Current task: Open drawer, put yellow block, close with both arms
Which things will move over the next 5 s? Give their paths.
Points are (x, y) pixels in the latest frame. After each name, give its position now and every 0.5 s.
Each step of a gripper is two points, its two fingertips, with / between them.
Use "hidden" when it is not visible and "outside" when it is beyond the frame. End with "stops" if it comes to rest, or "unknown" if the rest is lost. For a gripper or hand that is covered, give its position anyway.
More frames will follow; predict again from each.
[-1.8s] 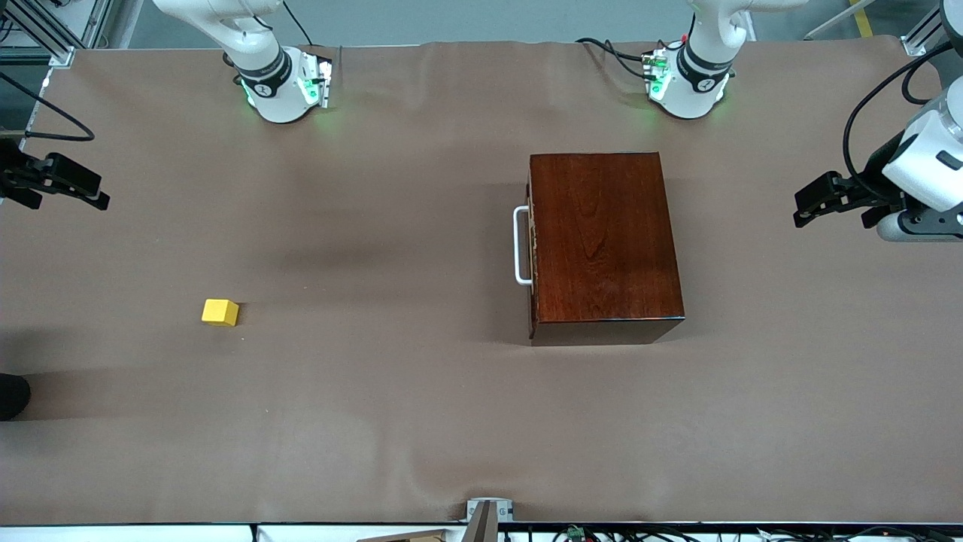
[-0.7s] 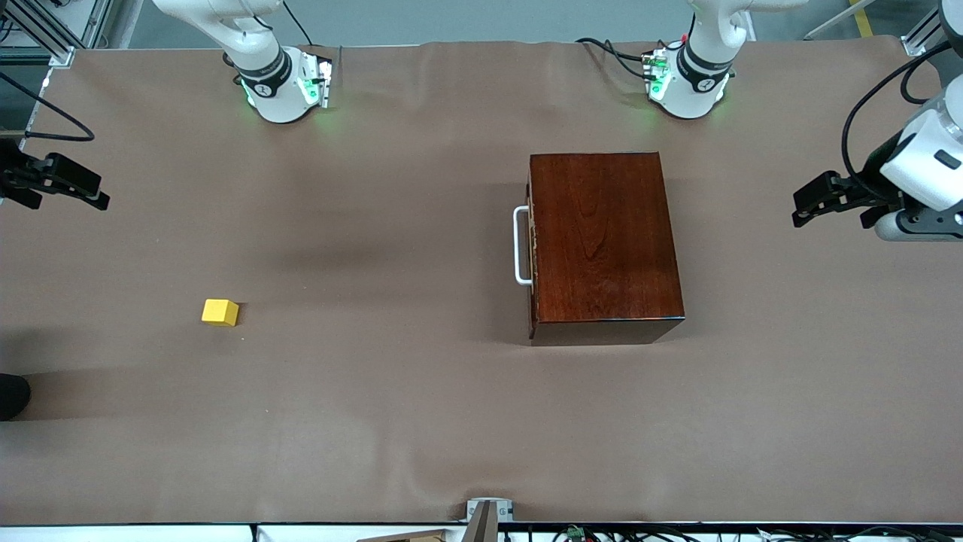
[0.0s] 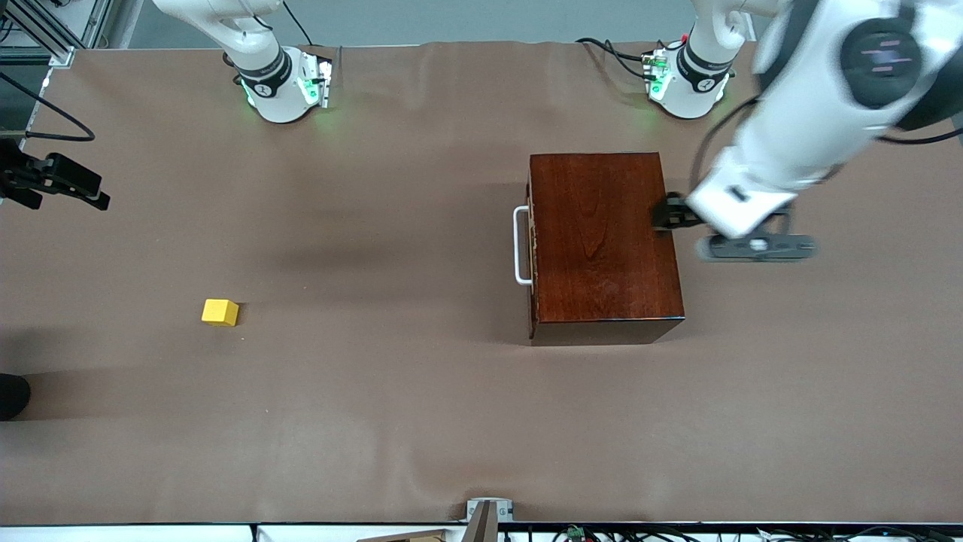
wooden drawer with white handle: (593, 245) (593, 245) (593, 245) (593, 245) (593, 245) (593, 245) (593, 245) (590, 245) (580, 245) (571, 245) (561, 245)
robot's left gripper: (661, 233)/(720, 234) (520, 238)/(573, 230) (472, 235)/(518, 224) (471, 238)/(513, 227) (474, 237)/(516, 232) (480, 239)/(520, 235) (482, 240)/(521, 236) (477, 244)/(517, 240) (461, 251)/(503, 249) (450, 255)/(492, 254) (442, 255)/(484, 254)
robot's right gripper: (42, 203)/(105, 204) (42, 203)/(105, 204) (42, 203)/(105, 204) (51, 214)/(113, 215) (98, 282)/(157, 280) (138, 305)/(191, 304) (135, 311)/(182, 311) (166, 309)/(208, 307) (182, 312)/(222, 311) (193, 308)/(231, 309) (193, 311)/(231, 312)

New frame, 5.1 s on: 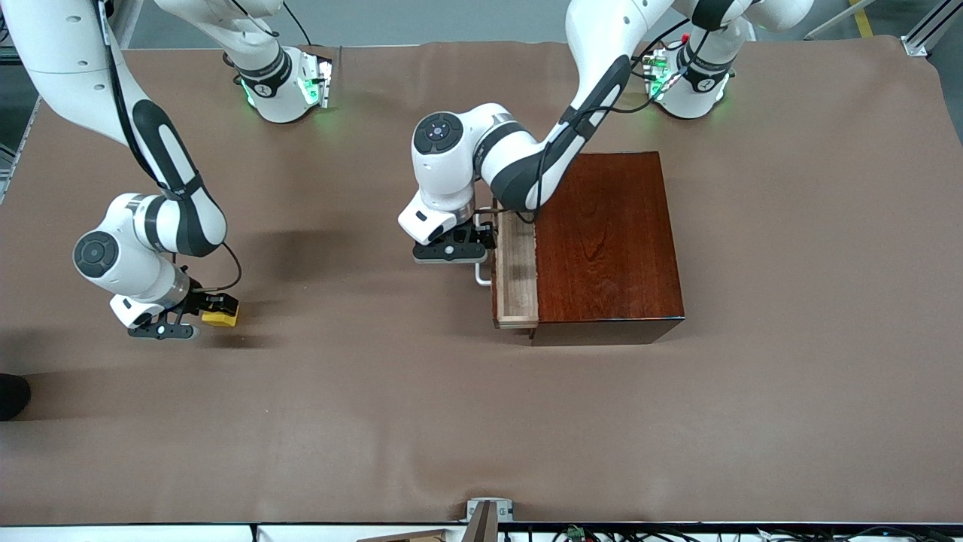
yellow block: (220, 312) (213, 315) (205, 320) (196, 325) (200, 328) (207, 330) (214, 332) (309, 328) (398, 310) (455, 284) (480, 263)
wooden drawer with white handle: (558, 245) (545, 247) (536, 247) (526, 247) stops
robot's left gripper: (438, 255)/(480, 254) (428, 256)/(471, 256) (426, 257)/(468, 257) (405, 246)/(447, 251) (395, 241)/(438, 247) (406, 243)/(459, 246) (592, 233)/(650, 238) (755, 223)/(816, 224) (796, 214)/(858, 220) stops
robot's right gripper: (195, 311)/(231, 312) (199, 312)/(227, 313) (197, 313)/(220, 314) (187, 323)/(210, 323) (159, 327)/(185, 322) (141, 338)/(167, 323) (191, 343)/(211, 318) (290, 340)/(305, 312) (399, 332)/(407, 304) (455, 288)/(455, 261) (482, 267)/(479, 242)

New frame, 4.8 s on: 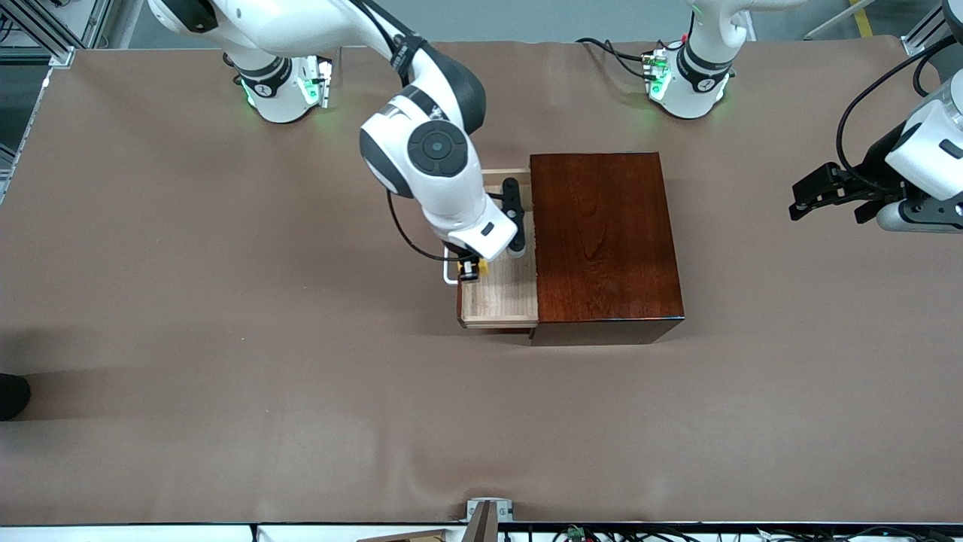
yellow block: (474, 265) (492, 258) (505, 254) stops
robot's left gripper: (795, 215)/(858, 218) (791, 215)/(854, 217) (786, 214)/(848, 217) (786, 214)/(848, 217) (785, 214)/(847, 216) (774, 216)/(836, 220) (740, 214)/(802, 231) (648, 223)/(692, 268) (554, 214)/(573, 264) (493, 214)/(493, 260) (452, 224)/(446, 266)
robot's right gripper: (473, 274)/(471, 248) (494, 264)/(490, 239) (507, 260)/(504, 237) (506, 270)/(501, 230) (485, 277)/(484, 235) (418, 269)/(425, 222) (282, 299)/(308, 251) (162, 319)/(202, 278) (138, 295)/(182, 260) (140, 250)/(192, 228) (159, 222)/(211, 207)

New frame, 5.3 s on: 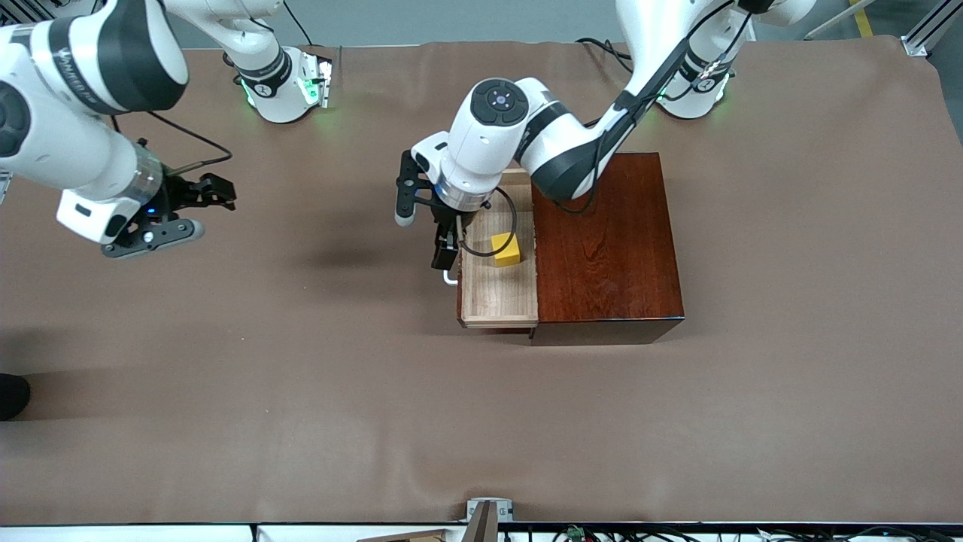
robot's left gripper: (439, 223)/(437, 265) (430, 222)/(435, 263) (436, 210)/(438, 251) (450, 210)/(449, 251) (456, 208)/(454, 248) (458, 205)/(456, 246) (458, 206)/(456, 247) (462, 209)/(461, 250) (463, 211)/(462, 251) (468, 212)/(468, 252) (473, 208)/(472, 248)
robot's right gripper: (180, 219)/(230, 205) (178, 220)/(230, 209) (147, 204)/(204, 197) (122, 200)/(184, 192) (95, 202)/(158, 196) (53, 190)/(116, 190) (31, 172)/(95, 174) (44, 179)/(108, 180) (35, 179)/(99, 181) (24, 189)/(88, 191) (47, 186)/(110, 186)

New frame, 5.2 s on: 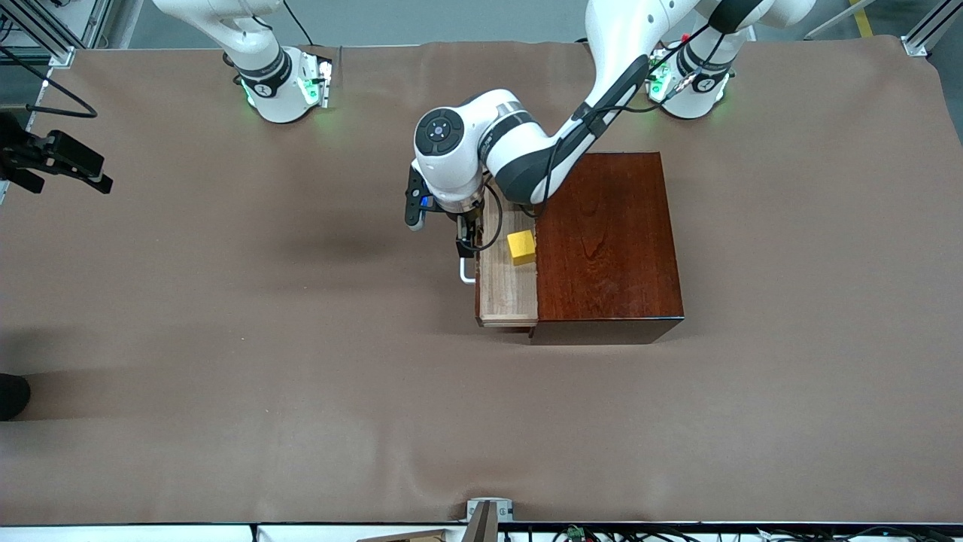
wooden drawer with white handle: (542, 245) (557, 245) (569, 245) (579, 245) (586, 245) stops
robot's left gripper: (475, 207)/(473, 246) (490, 202)/(488, 242) (501, 198)/(500, 238) (509, 195)/(509, 235) (520, 187)/(521, 228) (526, 184)/(527, 225) (522, 182)/(523, 224) (511, 171)/(517, 215) (600, 185)/(634, 233) (713, 219)/(770, 261) (768, 234)/(841, 252)

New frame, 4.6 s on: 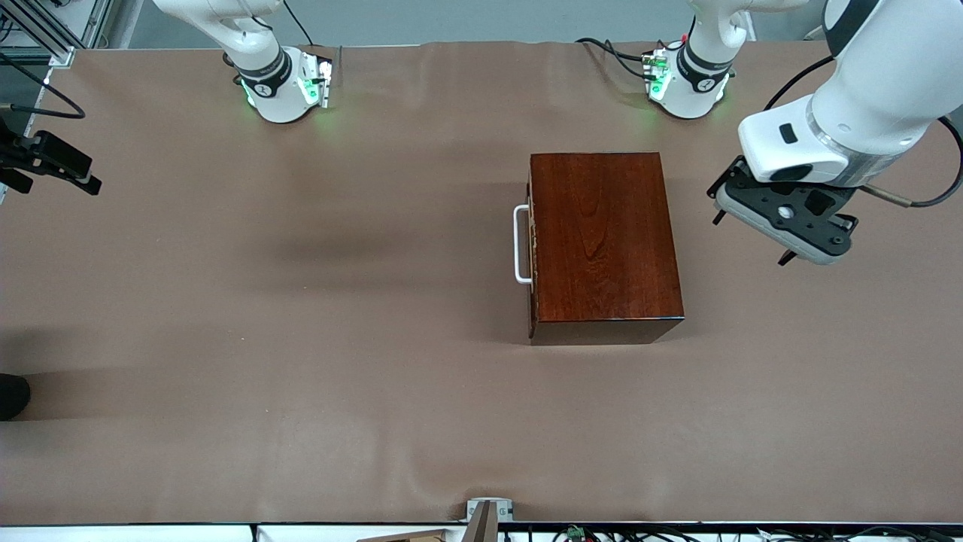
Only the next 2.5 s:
robot's left gripper: (718, 222)/(780, 259) (805, 236)/(878, 248) (825, 242)/(892, 243) (817, 241)/(883, 242) (817, 226)/(887, 228) (820, 222)/(888, 223)

